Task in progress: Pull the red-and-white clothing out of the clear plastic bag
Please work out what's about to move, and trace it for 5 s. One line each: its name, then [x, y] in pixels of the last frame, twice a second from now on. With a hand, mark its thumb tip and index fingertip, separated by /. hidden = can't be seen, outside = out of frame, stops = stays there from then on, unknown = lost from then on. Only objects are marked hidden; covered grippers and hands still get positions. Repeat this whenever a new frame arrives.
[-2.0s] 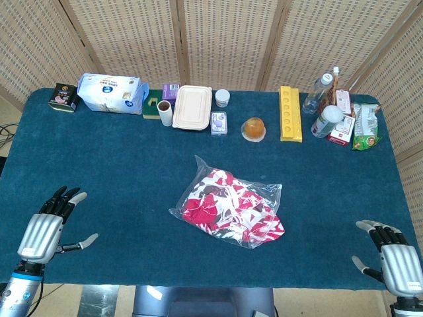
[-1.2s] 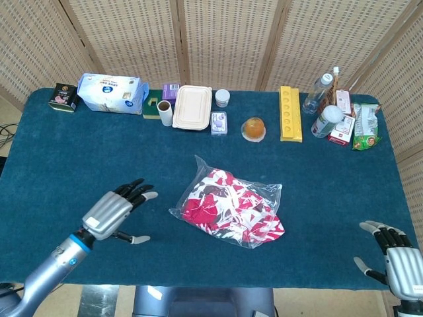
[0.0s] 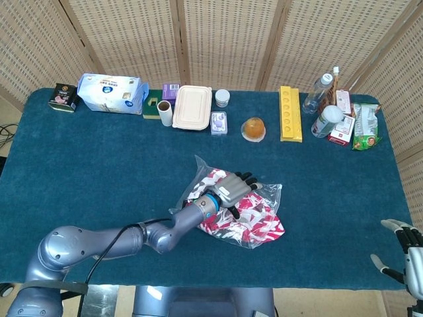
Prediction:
red-and-white clothing: [231, 208] [231, 209] [231, 211] [231, 202] [229, 182] [236, 193] [242, 199] stops
clear plastic bag: [227, 205] [225, 206] [223, 208] [221, 202] [222, 178] [230, 187] [237, 194] [238, 194] stops
left robot hand: [241, 221]/[262, 186] [243, 221]/[259, 191] [244, 211]/[253, 198] [237, 199]/[247, 181] [228, 181]/[237, 160] [235, 196]/[250, 179] [243, 205]/[259, 190] [246, 206]/[262, 190] [246, 206]/[263, 190] [248, 208]/[265, 192] [246, 207]/[263, 189]
right robot hand: [371, 255]/[381, 221] [373, 255]/[384, 221] [372, 254]/[384, 221] [367, 252]/[377, 218] [353, 246]/[360, 211] [322, 225]/[322, 191] [296, 220]/[288, 189] [288, 223]/[279, 195] [286, 220]/[282, 195] [286, 215]/[281, 195] [285, 215]/[280, 199]

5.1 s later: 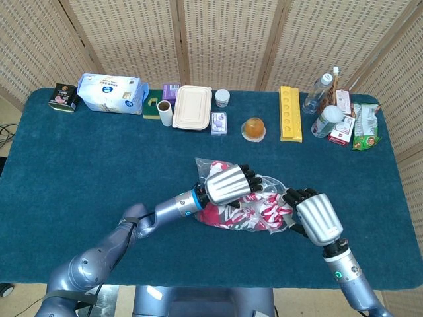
red-and-white clothing: [241, 201] [241, 201] [244, 201] [245, 201] [247, 201] [247, 202] [245, 202] [244, 199] [260, 202] [272, 208] [275, 212]
clear plastic bag: [239, 197] [240, 198] [246, 199] [247, 199] [249, 201] [249, 201] [241, 200] [212, 195] [172, 197] [155, 200] [147, 204]
left robot hand: [246, 207]/[262, 189] [227, 199]/[247, 174] [200, 186]/[225, 156] [200, 177]/[217, 151] [215, 178]/[226, 159] [217, 179]/[224, 166] [204, 180]/[210, 168] [165, 182]/[169, 169] [125, 182]/[126, 169] [105, 187]/[103, 160] [91, 200]/[81, 154]
right robot hand: [285, 215]/[280, 200] [287, 215]/[282, 201] [291, 213]/[288, 199] [293, 213]/[290, 200] [295, 214]/[291, 200] [296, 214]/[292, 201] [295, 215]/[291, 202] [299, 214]/[295, 201] [316, 211]/[313, 198] [326, 214]/[327, 189] [334, 223]/[343, 181]

